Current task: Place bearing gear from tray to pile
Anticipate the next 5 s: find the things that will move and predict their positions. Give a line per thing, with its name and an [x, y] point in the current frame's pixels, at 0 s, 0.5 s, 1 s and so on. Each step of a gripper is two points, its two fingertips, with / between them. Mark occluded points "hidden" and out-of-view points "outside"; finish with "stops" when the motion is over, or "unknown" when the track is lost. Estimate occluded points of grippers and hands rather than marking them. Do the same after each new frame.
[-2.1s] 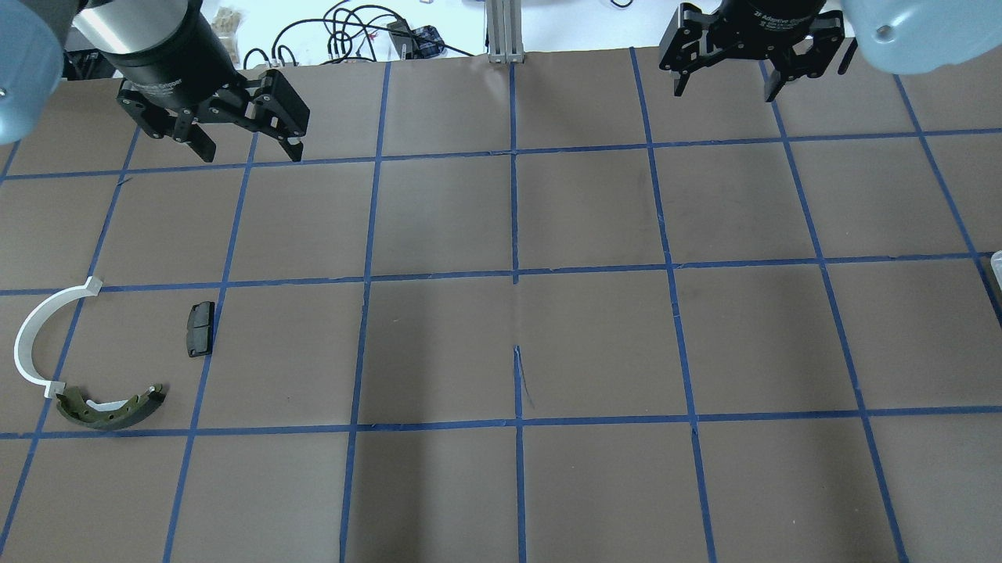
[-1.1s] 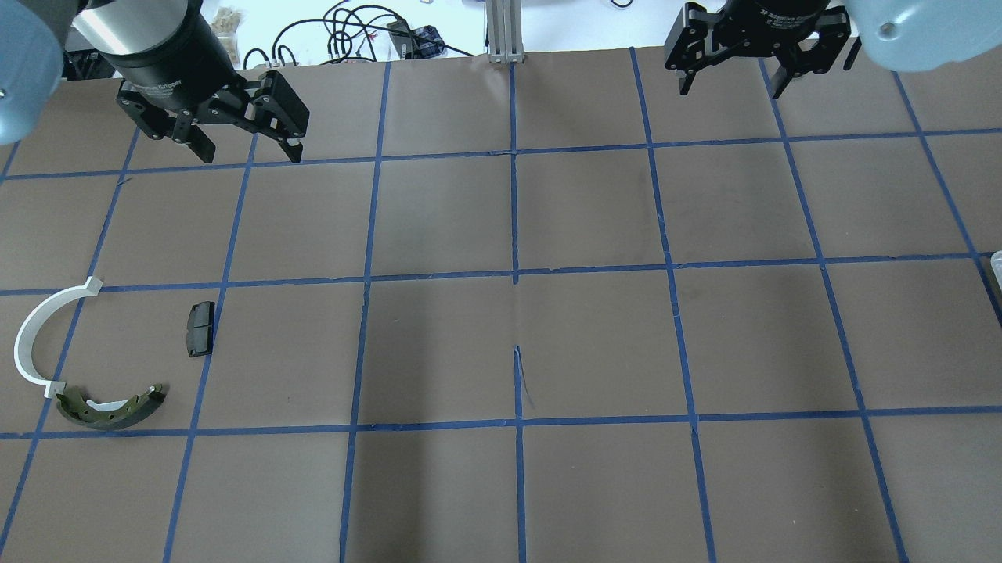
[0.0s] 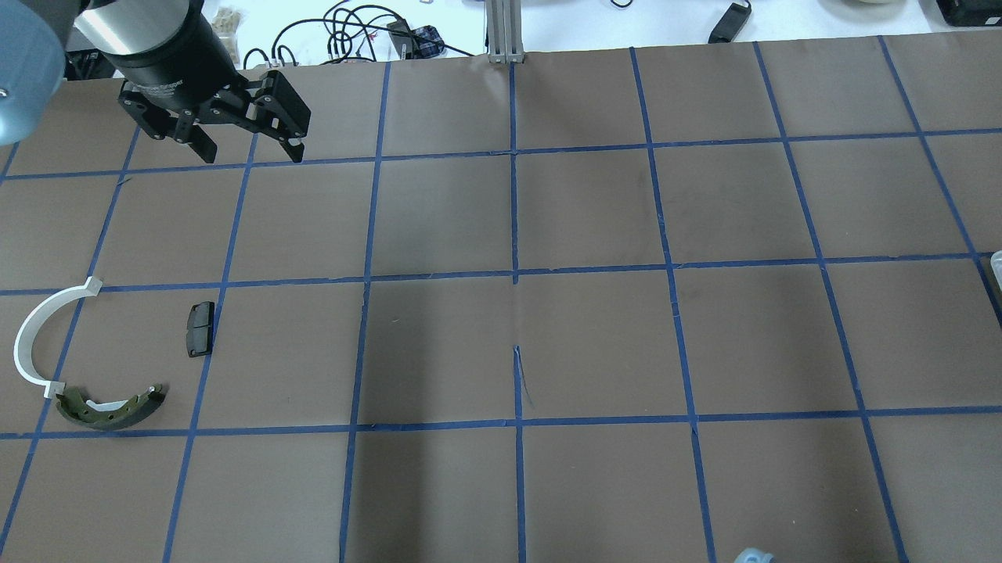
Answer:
robot's right gripper: outside outside outside outside outside outside outside outside outside [879, 241]/[900, 246] [662, 246]/[678, 254]

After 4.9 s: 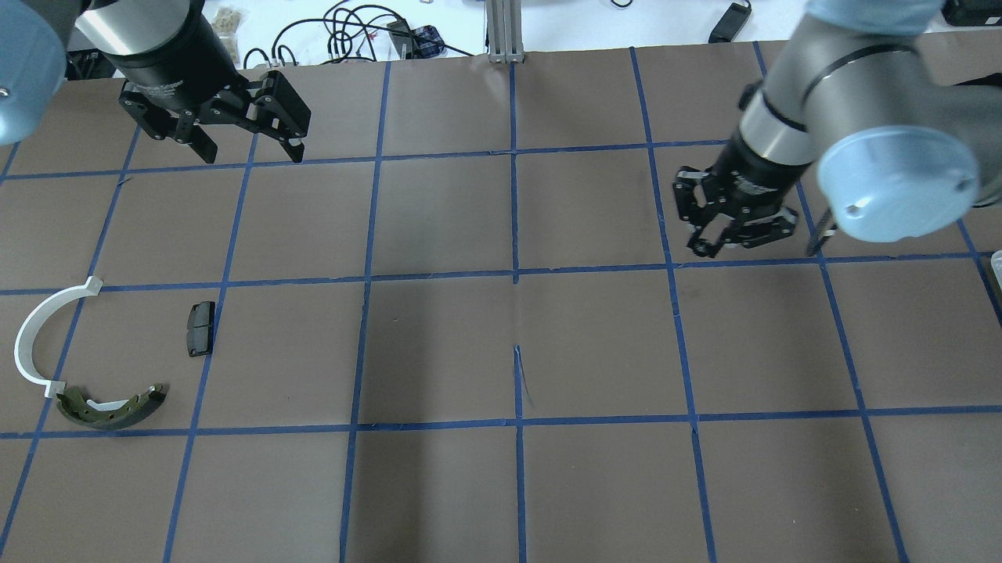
small black bearing gear: [701, 249] [611, 263] [527, 276] [524, 288] stops
robot's left gripper: [218, 157]/[298, 156] [218, 158]/[298, 157] [212, 159]/[292, 158] [213, 194]/[292, 192] [266, 190]/[340, 186] [376, 199]/[440, 198] [464, 249]/[522, 247] [497, 272]/[550, 266] [503, 285]/[552, 280] [502, 295]/[547, 290] [516, 290]/[531, 288]
robot's right gripper: [689, 244]/[706, 252] [548, 260]/[562, 268] [527, 269]/[540, 277] [528, 242]/[570, 264] [677, 200]/[744, 217] [910, 216]/[991, 216] outside outside outside outside outside

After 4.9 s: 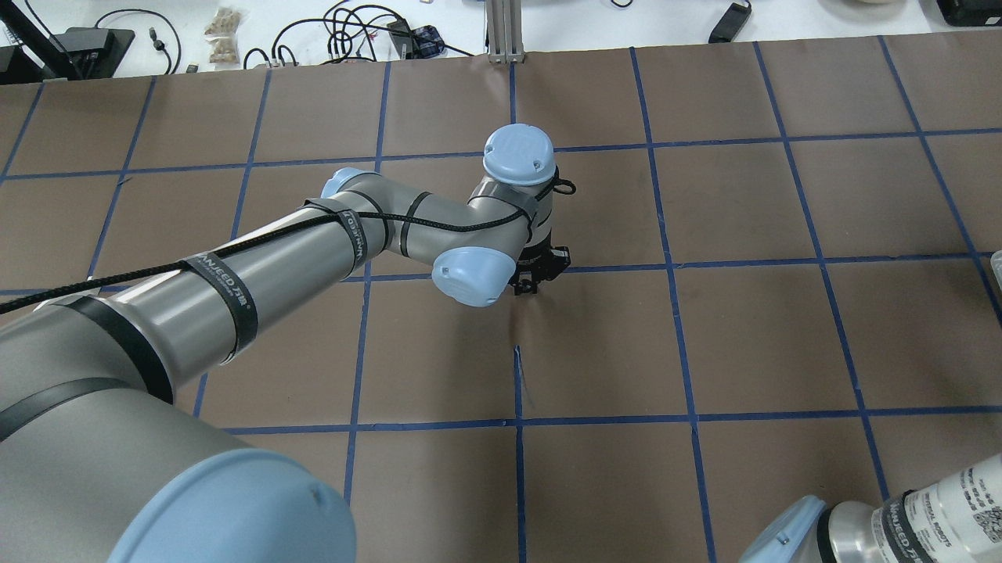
small black bearing gear: [524, 286] [502, 269] [363, 250] [227, 276] [184, 295] [173, 308] [162, 321] [158, 325] [158, 325] [158, 325] hidden
small black bearing gear: hidden hidden hidden hidden hidden hidden [561, 289] [545, 291] [523, 293] stops
robot's left gripper: [515, 291]/[533, 289] [484, 265]/[499, 263] [347, 244]/[363, 243] [219, 276]/[234, 277] [146, 309]/[160, 310] [139, 306]/[173, 308] [155, 236]/[213, 236] [234, 217]/[293, 215] [269, 221]/[328, 219] [352, 227]/[410, 225] [461, 257]/[518, 254]
robot's right gripper: outside outside outside outside [931, 282]/[951, 286] [750, 289]/[768, 295] [591, 281]/[605, 289] [528, 286]/[540, 295] [514, 253]/[543, 273] [550, 139]/[609, 165] [672, 82]/[755, 99]

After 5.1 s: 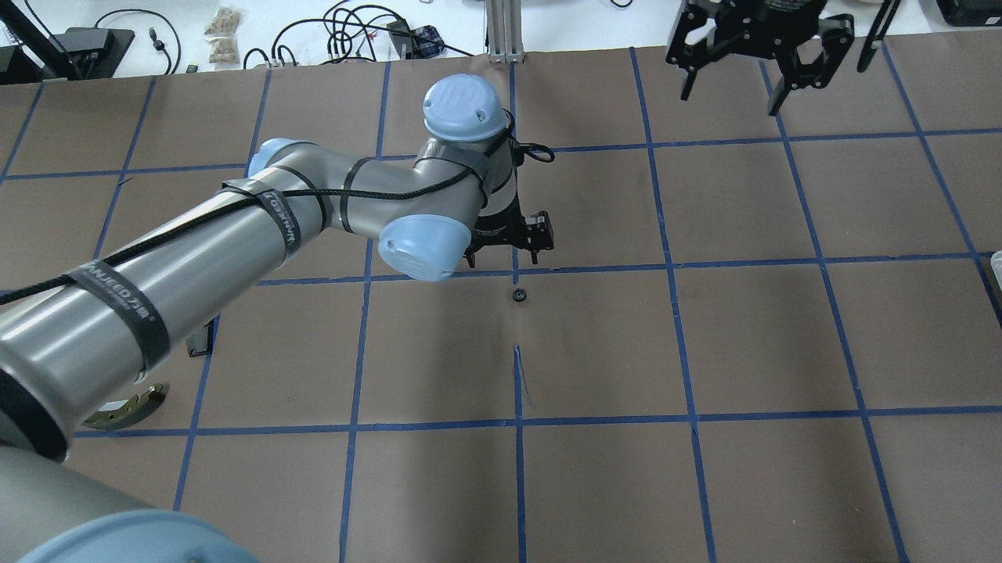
small black bearing gear: [518, 294] [518, 294] [509, 288] [485, 272] [460, 257] [299, 238] [165, 265] [118, 301] [126, 307] [134, 314] [138, 321]
robot's left gripper: [470, 261]/[527, 258] [489, 294]/[543, 293] [494, 296]/[544, 295] [511, 292]/[526, 292] [459, 258]/[473, 258] [292, 232]/[307, 233] [148, 264]/[161, 265] [109, 301]/[122, 301] [119, 311]/[131, 310] [129, 313]/[141, 312] [123, 314]/[146, 312]
robot's right gripper: [683, 92]/[767, 107] [696, 135]/[778, 142] [687, 140]/[771, 147] [686, 148]/[770, 155] stops

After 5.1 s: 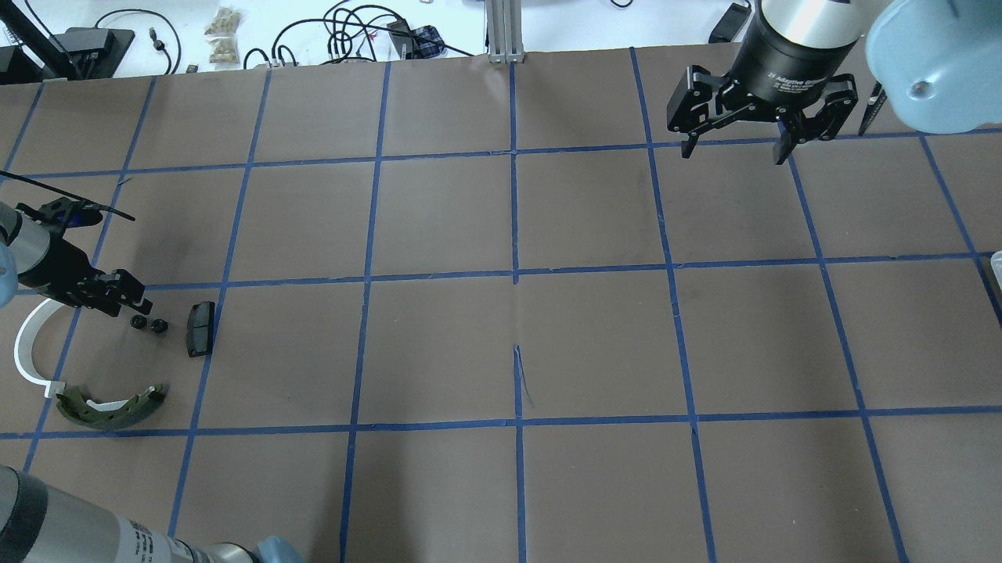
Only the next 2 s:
robot's left gripper: [120, 312]/[147, 310] [115, 264]/[165, 265] [161, 202]/[224, 199] [217, 175]/[294, 172] [225, 184]/[306, 179]

